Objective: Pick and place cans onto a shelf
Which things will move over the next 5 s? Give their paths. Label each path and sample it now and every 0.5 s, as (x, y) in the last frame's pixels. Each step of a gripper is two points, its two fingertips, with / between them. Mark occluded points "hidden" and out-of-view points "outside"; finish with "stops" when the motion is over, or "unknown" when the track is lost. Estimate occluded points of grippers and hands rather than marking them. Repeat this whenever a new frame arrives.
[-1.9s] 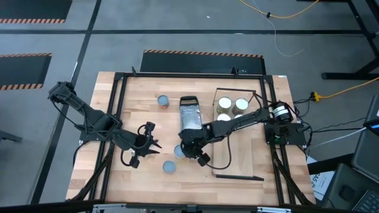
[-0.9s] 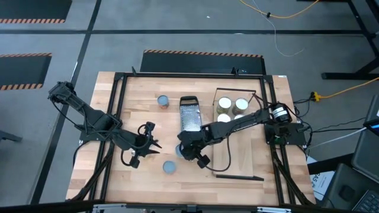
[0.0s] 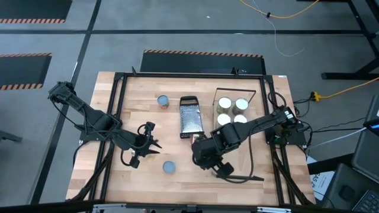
can with yellow label: hidden (227, 150) (236, 145) (239, 141) (240, 140) (240, 140) (240, 140) hidden hidden hidden hidden
robot's left gripper: (162, 149)/(160, 152) (162, 149)/(160, 153) (162, 149)/(160, 153) (162, 149)/(160, 153) (162, 149)/(160, 153) (162, 148)/(161, 152) (166, 126)/(167, 130) (166, 105)/(167, 109) (167, 104)/(168, 107) (166, 103)/(167, 105) (169, 102)/(170, 105)
robot's right gripper: (208, 164)/(208, 164) (225, 158)/(225, 157) (239, 145)/(239, 145) (239, 144)/(239, 143) (239, 146)/(240, 143) (238, 146)/(238, 143) (227, 146)/(227, 142) (221, 142)/(220, 137) stops

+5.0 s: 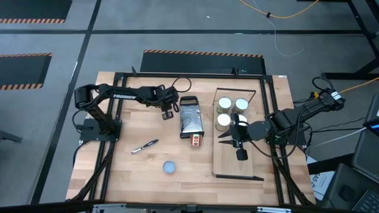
can with orange and green label: hidden hidden hidden hidden hidden hidden (175, 160) (173, 168) (172, 170) (175, 166) (180, 162)
robot's left gripper: (169, 102)/(170, 105) (166, 99)/(167, 102) (164, 101)/(165, 103) (164, 101)/(165, 104) (167, 109)/(167, 109) (174, 138)/(174, 138) (168, 163)/(168, 163) (164, 168)/(164, 168) (163, 170)/(163, 170) (167, 167)/(166, 167) (177, 168)/(177, 168)
robot's right gripper: (219, 142)/(219, 138) (219, 142)/(219, 138) (219, 142)/(218, 138) (219, 142)/(219, 138) (219, 142)/(219, 138) (218, 142)/(217, 138) (198, 150)/(197, 145) (195, 150)/(193, 143) (194, 160)/(189, 150) (186, 163)/(181, 154) (193, 170)/(187, 163)

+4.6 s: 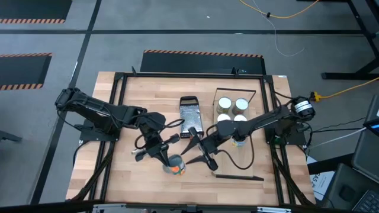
can with orange and green label: (176, 165) (180, 162) (185, 158) (185, 157) (185, 157) (185, 157) (185, 157) (185, 157) (190, 155) (196, 154) (211, 145)
robot's left gripper: (168, 166)/(168, 166) (178, 167)/(178, 167) (183, 162)/(182, 163) (184, 159)/(182, 161) (182, 161)/(180, 163) (174, 153)/(173, 155) stops
robot's right gripper: (186, 164)/(181, 155) (196, 174)/(190, 167) (203, 179)/(197, 172) (203, 179)/(197, 172) (197, 172)/(192, 165) (192, 159)/(187, 152) (192, 161)/(187, 155) (192, 162)/(189, 157) (191, 160)/(190, 160) (196, 163)/(196, 163) (215, 149)/(215, 149)

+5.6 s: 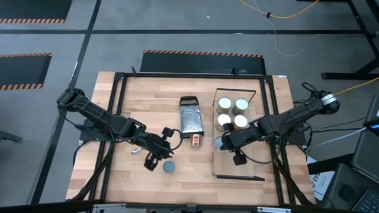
can with red label: (196, 140) (196, 140) (196, 140) (196, 140) (196, 140) (196, 140) (196, 140) (196, 139) (195, 137) (195, 135) (194, 130)
metal grater with black handle: (191, 117) (191, 117) (191, 117) (191, 117) (191, 117) (191, 117) (191, 117) (192, 115) (193, 114) (195, 111) (197, 107)
robot's left gripper: (174, 154)/(173, 157) (174, 154)/(173, 157) (174, 154)/(173, 157) (174, 154)/(173, 157) (174, 154)/(173, 157) (174, 154)/(173, 157) (178, 157)/(177, 160) (185, 147)/(185, 149) (189, 137)/(189, 139) (189, 124)/(189, 126) (189, 126)/(189, 128)
robot's right gripper: (221, 150)/(221, 149) (224, 149)/(224, 149) (224, 149)/(224, 148) (225, 150)/(224, 147) (225, 151)/(224, 146) (224, 151)/(223, 146) (219, 151)/(218, 146) (214, 149)/(213, 144) stops

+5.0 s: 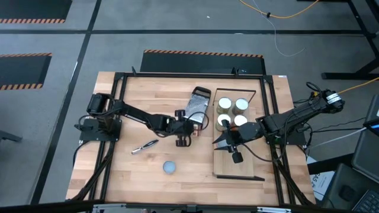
robot's left gripper: (189, 126)/(189, 128) (195, 131)/(195, 133) (196, 134)/(196, 136) (195, 139)/(195, 141) (196, 141)/(196, 143) (197, 135)/(197, 137) (194, 140)/(194, 143) (193, 143)/(193, 145) (192, 142)/(192, 145) (186, 139)/(186, 141) (185, 139)/(185, 142)
robot's right gripper: (214, 149)/(213, 144) (215, 149)/(213, 144) (215, 149)/(213, 144) (215, 149)/(213, 144) (215, 149)/(213, 144) (215, 149)/(213, 144) (215, 149)/(213, 144) (215, 149)/(213, 144) (210, 148)/(209, 142) (199, 144)/(198, 138) (196, 142)/(195, 137)

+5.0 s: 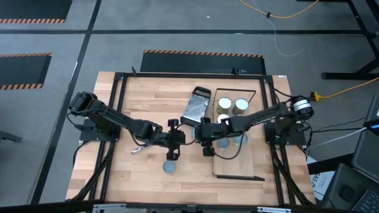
can with red label: (197, 133) (197, 133) (198, 133) (198, 145) (198, 151) (199, 154) hidden hidden hidden hidden hidden
robot's left gripper: (185, 139)/(185, 142) (185, 139)/(185, 142) (185, 140)/(185, 142) (185, 140)/(185, 142) (185, 140)/(185, 142) (185, 140)/(185, 142) (185, 140)/(185, 142) (173, 138)/(173, 140) (170, 142)/(170, 144) stops
robot's right gripper: (196, 142)/(195, 137) (196, 140)/(196, 135) (196, 141)/(196, 136) (196, 144)/(196, 144) (201, 160)/(201, 159) (202, 160)/(200, 158) (196, 159)/(195, 157) (193, 156)/(192, 151) (192, 155)/(193, 151) stops

